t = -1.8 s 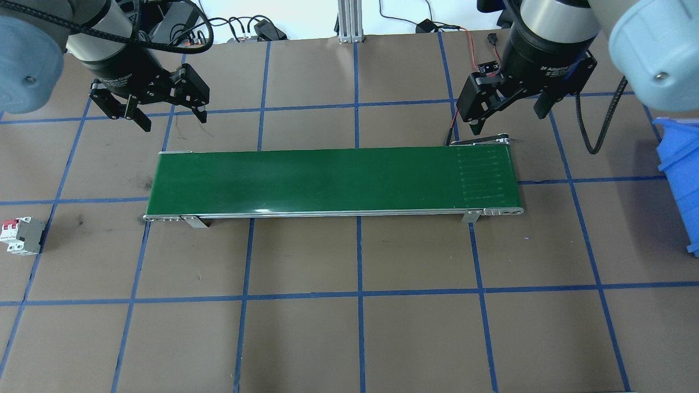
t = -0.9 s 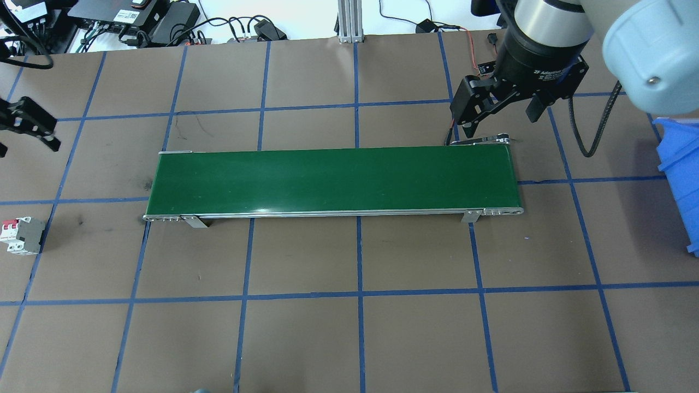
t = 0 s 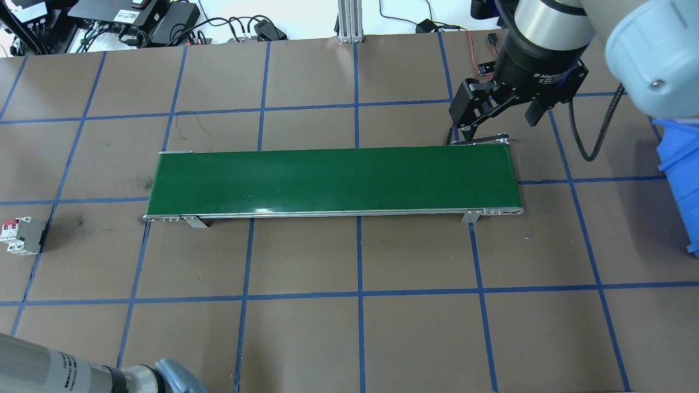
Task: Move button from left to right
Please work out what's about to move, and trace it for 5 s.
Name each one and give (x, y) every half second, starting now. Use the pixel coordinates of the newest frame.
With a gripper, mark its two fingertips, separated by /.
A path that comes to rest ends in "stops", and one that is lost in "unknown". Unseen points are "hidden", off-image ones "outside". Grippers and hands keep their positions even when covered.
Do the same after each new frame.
green push button with white and orange base: hidden hidden hidden hidden hidden hidden hidden (1, 139) (60, 131) (125, 130) (167, 152)
robot's left gripper: outside outside outside outside outside outside outside outside (65, 131)/(65, 131) (142, 140)/(142, 140) (181, 163)/(181, 163)

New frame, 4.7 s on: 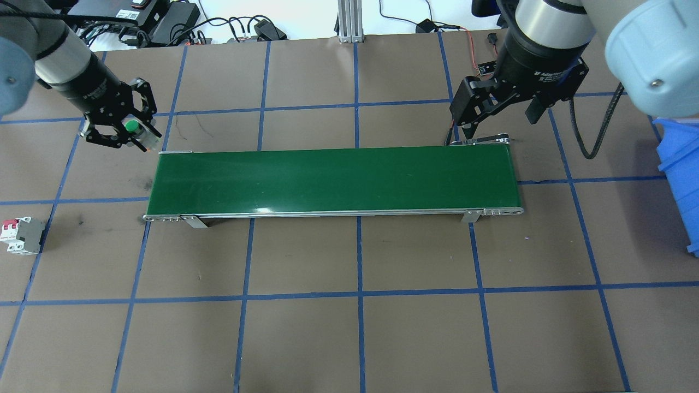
green push button with white and orange base: (141, 133) (181, 163) (187, 167) (193, 169) (211, 171) (233, 171) (257, 170) (287, 170) (313, 169) (341, 168) (367, 167)
robot's left gripper: (163, 148)/(163, 148) (187, 168)/(187, 168) (192, 172)/(192, 172) (185, 186)/(204, 156) (193, 186)/(215, 153) (200, 176)/(227, 143) (179, 143)/(221, 119) (167, 132)/(215, 122) (147, 129)/(200, 123) (153, 124)/(208, 120) (156, 119)/(212, 118)
robot's right gripper: (468, 133)/(528, 120) (468, 133)/(528, 120) (469, 133)/(529, 120) (469, 134)/(530, 121) (470, 134)/(531, 121) (471, 134)/(532, 121) (470, 133)/(528, 124) (451, 148)/(502, 145) (429, 149)/(474, 154) (426, 140)/(468, 155) (423, 141)/(462, 158)

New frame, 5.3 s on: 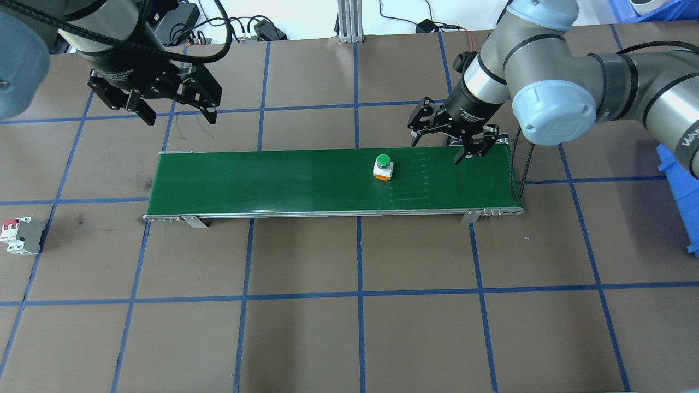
green push button with white and orange base: (383, 167) (413, 166) (438, 164) (480, 144) (568, 122) hidden hidden hidden hidden hidden hidden
robot's right gripper: (411, 145)/(451, 162) (407, 159)/(438, 171) (441, 168)/(442, 169) (465, 148)/(465, 148) (565, 124)/(565, 124) outside outside outside outside outside outside

